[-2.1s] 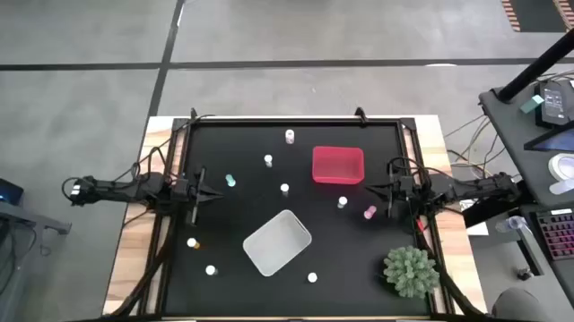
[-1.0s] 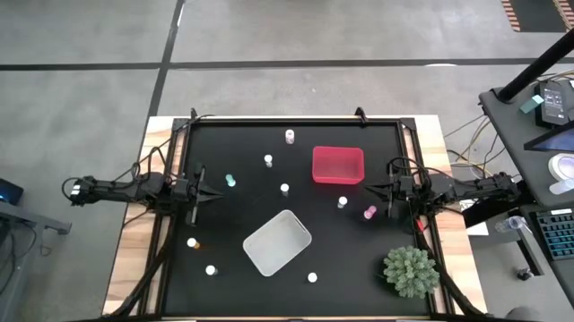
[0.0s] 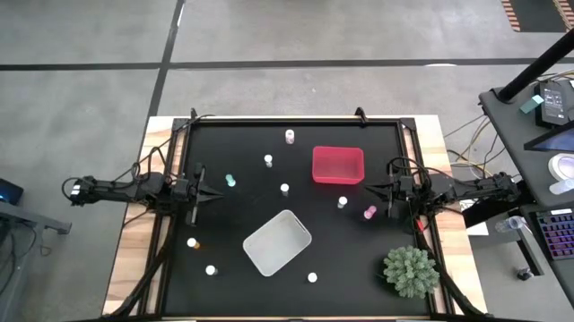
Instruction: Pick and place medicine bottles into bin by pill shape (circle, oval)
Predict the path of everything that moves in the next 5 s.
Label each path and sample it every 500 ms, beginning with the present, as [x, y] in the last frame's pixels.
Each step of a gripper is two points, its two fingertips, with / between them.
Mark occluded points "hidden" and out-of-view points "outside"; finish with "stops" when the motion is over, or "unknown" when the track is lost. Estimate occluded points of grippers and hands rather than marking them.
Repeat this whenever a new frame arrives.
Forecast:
left gripper: [224, 195]/[224, 197] [224, 195]/[224, 197] [222, 193]/[222, 195] [196, 178]/[196, 180] [218, 176]/[218, 178] [240, 175]/[241, 177] [250, 173]/[252, 178] [241, 171]/[244, 182] [231, 169]/[237, 186] [229, 172]/[234, 186] [229, 175]/[232, 184]
right gripper: [364, 186]/[364, 188] [364, 186]/[364, 188] [365, 184]/[365, 186] [366, 182]/[366, 184] [378, 169]/[377, 171] [389, 156]/[389, 158] [396, 148]/[396, 150] stops

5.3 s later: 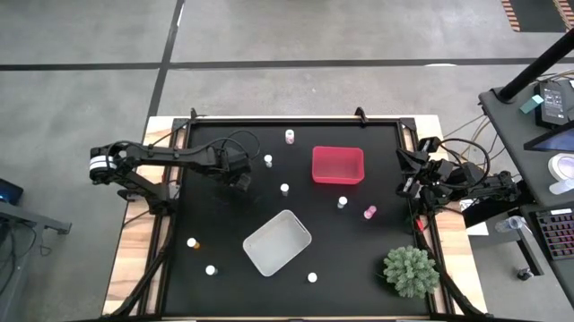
teal bottle with white cap: hidden hidden [294, 178] [286, 185] [277, 193] [267, 193] [259, 192] [260, 192] [260, 192] [261, 192] [265, 190]
left gripper: [229, 177]/[231, 183] [243, 171]/[246, 177] [289, 174]/[289, 181] [280, 181]/[279, 188] [272, 187]/[270, 195] [262, 188]/[260, 196] [254, 187]/[252, 196] [255, 187]/[253, 196] [255, 187]/[253, 196] [255, 186]/[252, 197] [255, 182]/[249, 202]
right gripper: [396, 148]/[396, 150] [396, 148]/[396, 150] [381, 160]/[380, 162] [347, 176]/[346, 179] [313, 193]/[313, 197] [300, 192]/[298, 201] [291, 188]/[288, 201] [279, 184]/[276, 202] [273, 184]/[270, 201] [272, 189]/[270, 197] [274, 187]/[272, 195]

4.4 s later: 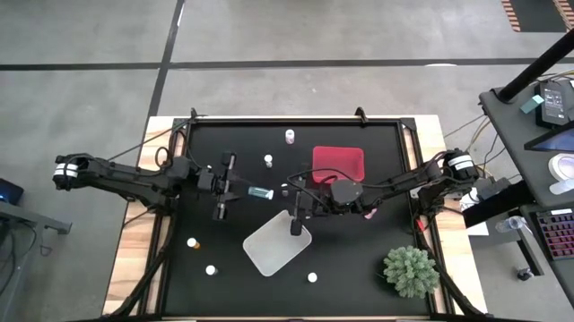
teal bottle with white cap: [260, 192] [264, 190] [293, 181] hidden hidden hidden hidden hidden hidden hidden hidden
right gripper: [272, 190]/[270, 198] [273, 187]/[271, 195] [292, 178]/[291, 185] [318, 152]/[315, 158] [325, 147]/[322, 153] [326, 149]/[322, 155] [324, 151]/[320, 158] [325, 150]/[319, 159] [326, 148]/[317, 160] [325, 152]/[318, 165] [323, 156]/[318, 169]

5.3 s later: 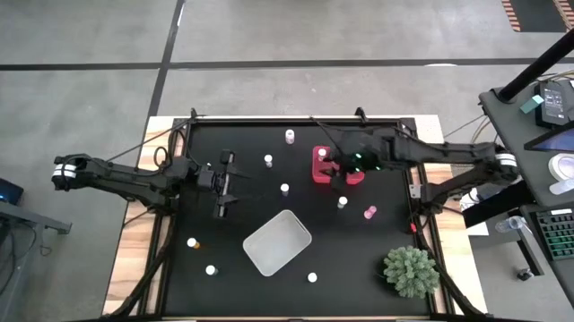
left gripper: [256, 178]/[252, 199] [258, 173]/[258, 193] [261, 167]/[265, 187] [263, 162]/[270, 181] [262, 158]/[271, 174] [261, 155]/[272, 167] [262, 155]/[274, 166] [264, 157]/[272, 165] [268, 160]/[274, 166] [271, 169]/[276, 174] [270, 200]/[270, 206]
right gripper: [323, 158]/[318, 172] [334, 163]/[331, 175] [345, 167]/[344, 178] [353, 171]/[354, 181] stops

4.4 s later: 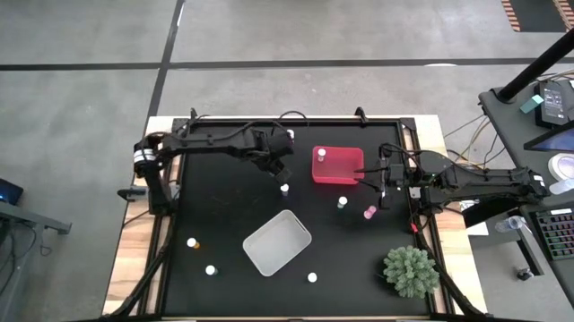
left gripper: [272, 163]/[277, 168] [270, 194]/[272, 199] [269, 225]/[266, 231] [264, 243]/[260, 249] [265, 245]/[260, 251] [265, 244]/[260, 250] [266, 240]/[259, 250] [267, 237]/[258, 251] [271, 234]/[261, 251] [275, 208]/[266, 227] [270, 177]/[267, 197]
right gripper: [353, 171]/[354, 181] [353, 173]/[354, 182] [353, 175]/[354, 183] [353, 175]/[354, 183] [353, 174]/[354, 182] [353, 174]/[354, 182] [353, 174]/[354, 182] [353, 174]/[354, 182] [353, 174]/[354, 182] [353, 172]/[353, 179] [346, 162]/[346, 169]

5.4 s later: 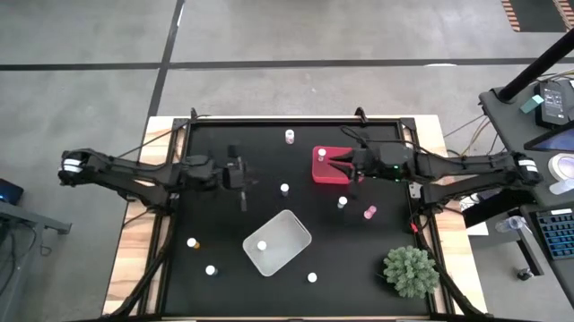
left gripper: [255, 167]/[257, 183] [240, 162]/[242, 177] stops
right gripper: [328, 158]/[327, 164] [303, 148]/[302, 153] [298, 135]/[294, 143] [294, 128]/[288, 139] [293, 129]/[285, 140] stops

